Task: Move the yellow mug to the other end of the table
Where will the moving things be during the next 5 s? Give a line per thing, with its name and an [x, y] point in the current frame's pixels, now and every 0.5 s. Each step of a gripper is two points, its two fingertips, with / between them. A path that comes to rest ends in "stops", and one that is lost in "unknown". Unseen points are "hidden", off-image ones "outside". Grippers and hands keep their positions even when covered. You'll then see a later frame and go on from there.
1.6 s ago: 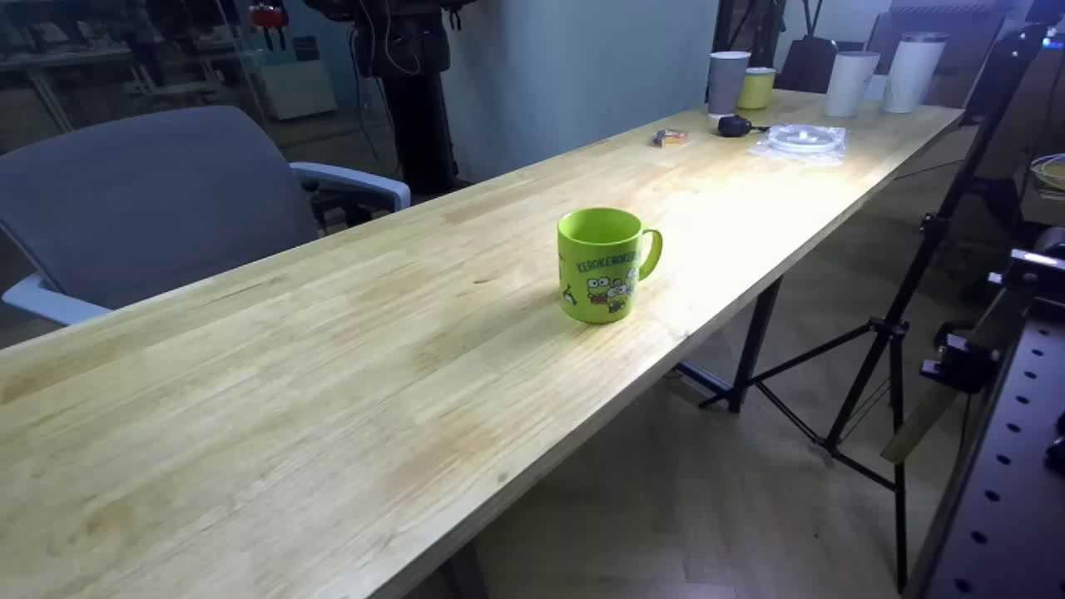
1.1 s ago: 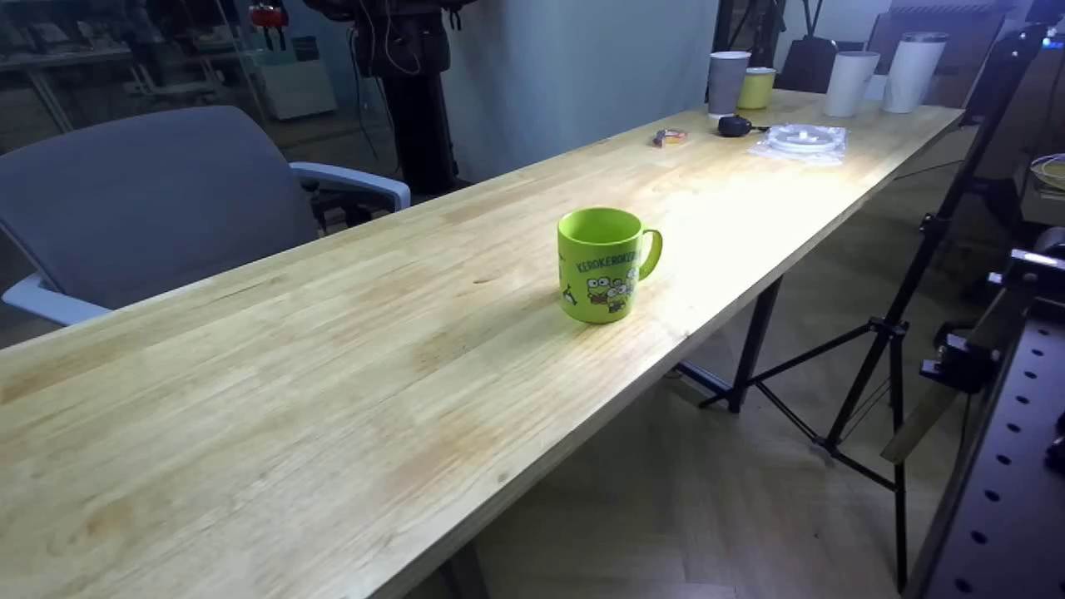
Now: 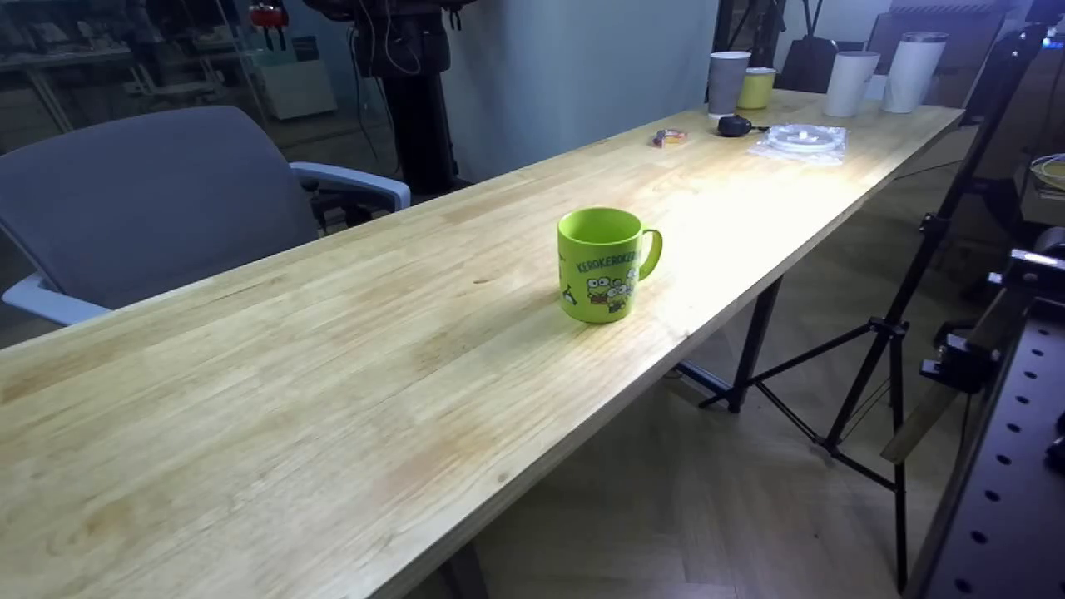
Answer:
gripper: outside outside outside [594, 23]/[509, 45] [515, 61]/[429, 87] [494, 77]/[404, 106] [538, 98]/[449, 132] [582, 101]/[489, 138] [618, 126]/[527, 163] [633, 137]/[546, 169] [638, 144]/[553, 176]

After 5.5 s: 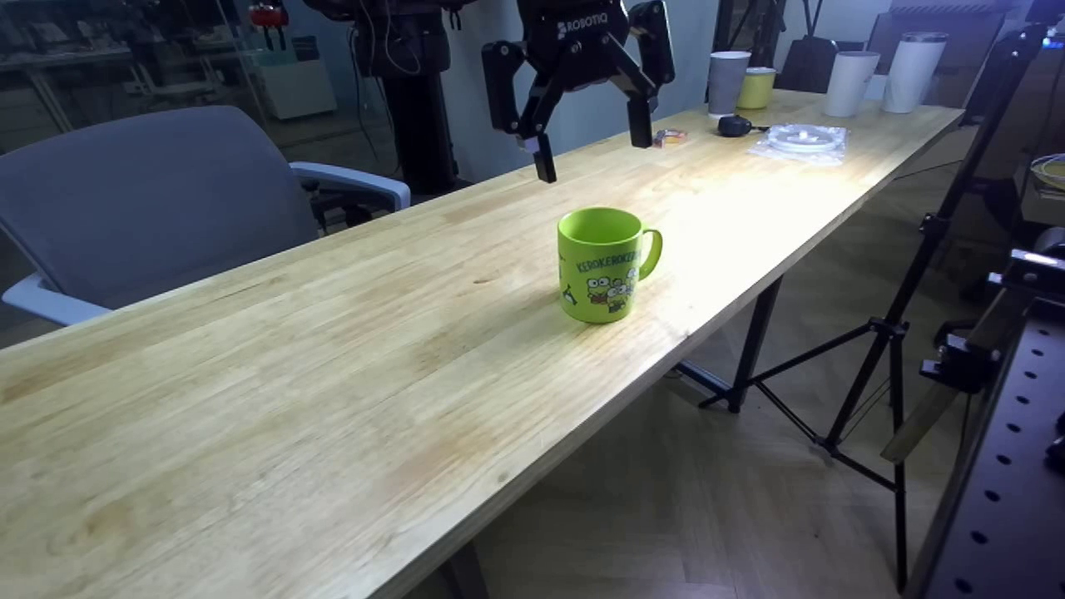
gripper: [638, 144]/[553, 176] [641, 170]/[558, 203] [638, 218]/[559, 250] [650, 249]/[574, 285] [672, 248]/[599, 288] [646, 224]/[576, 261] [640, 239]/[573, 275] [644, 245]/[580, 283] [638, 243]/[575, 283] [640, 250]/[580, 293] [634, 260]/[578, 304]

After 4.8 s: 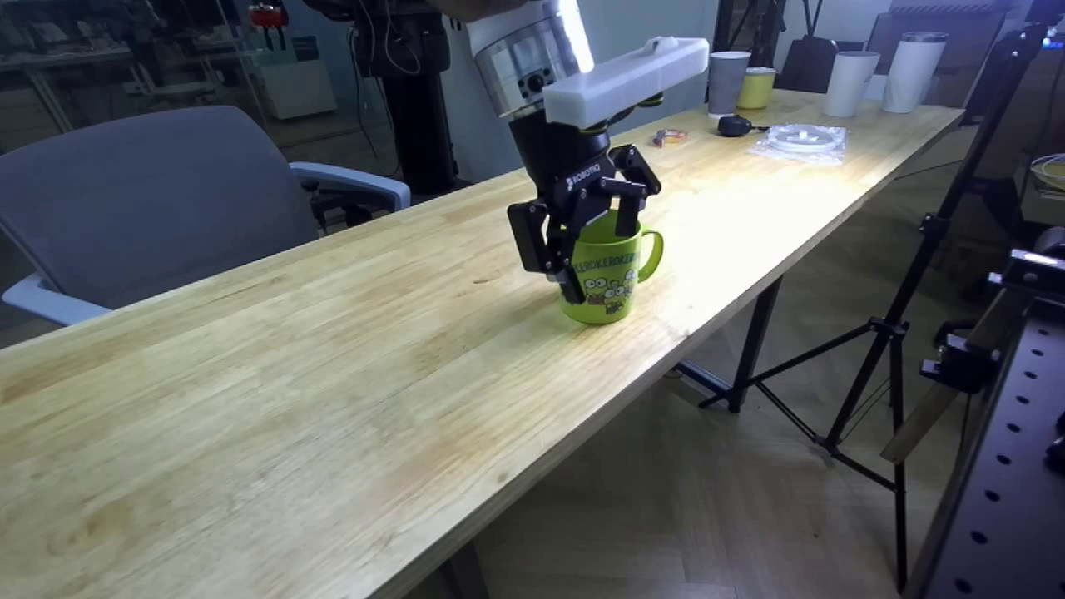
yellow-green cartoon mug: [602, 265] [602, 265] [604, 266] [618, 260] [601, 248] [582, 218] [567, 212] [550, 225] [532, 229] [515, 222] [503, 214]
gripper: [638, 255]/[582, 298] [624, 269]/[571, 312] [612, 290]/[586, 311] [599, 294]/[593, 298] [580, 280]/[574, 284] [560, 248]/[553, 253] [543, 242]/[536, 246] [528, 258]/[522, 262] [511, 265]/[505, 269] [497, 252]/[491, 256] [483, 243]/[477, 246]

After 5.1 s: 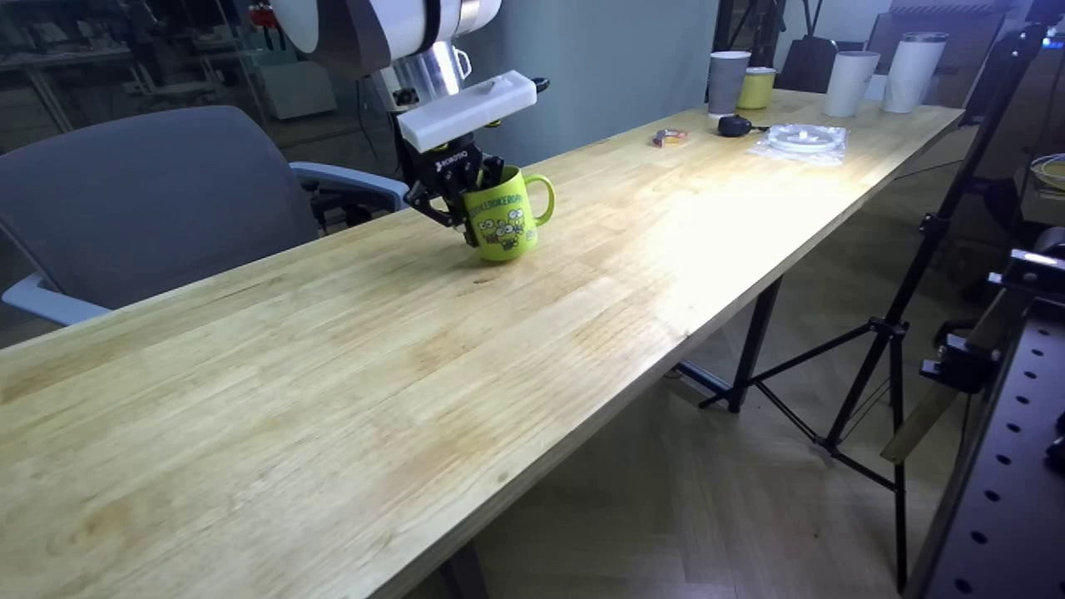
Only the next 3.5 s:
yellow-green cartoon mug: [501, 213] [493, 214] [484, 214] stops
gripper: [481, 243]/[475, 246] [474, 240]/[468, 244] [465, 239]/[458, 242] [458, 242]/[442, 248] [478, 233]/[431, 252] [479, 182]/[418, 210] [478, 137]/[414, 167] [489, 137]/[423, 172]

